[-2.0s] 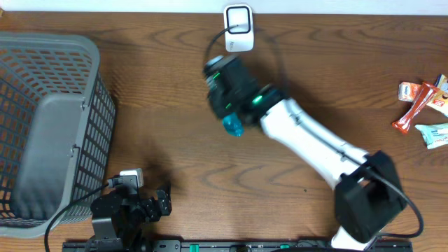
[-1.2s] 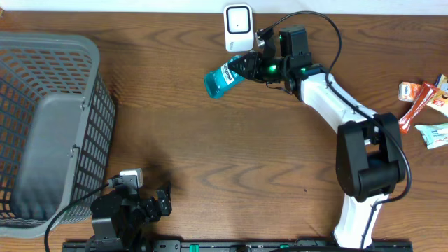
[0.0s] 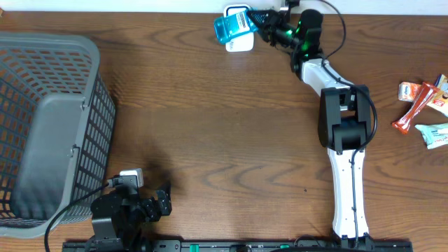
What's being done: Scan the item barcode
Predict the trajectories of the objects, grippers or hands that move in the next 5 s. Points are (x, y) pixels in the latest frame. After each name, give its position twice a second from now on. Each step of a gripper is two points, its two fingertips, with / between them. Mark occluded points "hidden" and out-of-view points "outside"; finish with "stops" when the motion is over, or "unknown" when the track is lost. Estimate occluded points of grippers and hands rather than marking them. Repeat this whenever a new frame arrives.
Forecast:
blue mouthwash bottle: (238, 25) (239, 25) (245, 22) (218, 41) (190, 80) (189, 102) hidden hidden (402, 92) (399, 93) (398, 93)
red snack bar: (416, 107) (416, 107) (416, 107) (416, 107) (416, 107) (416, 107) (416, 107) (418, 118) (419, 124) stops
small orange packet: (410, 92) (410, 92) (410, 92) (410, 92) (410, 92) (410, 92) hidden hidden hidden hidden (431, 113)
mint green packet: (434, 135) (434, 135) (434, 135) (434, 135) (434, 135) (434, 135) (434, 135) (435, 137) (436, 142) stops
robot's right gripper: (248, 13)/(249, 18) (250, 13)/(251, 17) (254, 7)/(253, 9) (227, 24)/(226, 25) (170, 63)/(176, 65) (237, 79)/(245, 80) (383, 52)/(394, 53) (411, 84)/(422, 85) (394, 75)/(430, 83) (394, 26)/(435, 39) (403, 8)/outside

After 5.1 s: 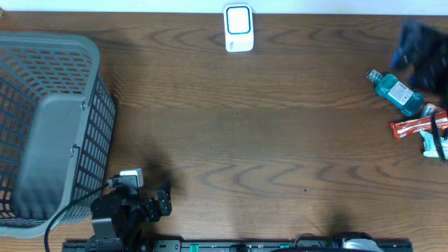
robot's left gripper: (136, 185)/(168, 183) (136, 185)/(168, 183) (136, 185)/(168, 183) (136, 185)/(168, 183) (136, 185)/(168, 183) (136, 185)/(168, 183) (136, 185)/(168, 183) (133, 180)/(166, 178) (130, 138)/(167, 145) (125, 141)/(162, 145) (126, 141)/(163, 146)
robot's right gripper: (408, 25)/outside (407, 132)/outside (422, 153)/outside (399, 133)/outside (371, 136)/(415, 145) (347, 135)/(381, 145) (343, 137)/(376, 148) stops

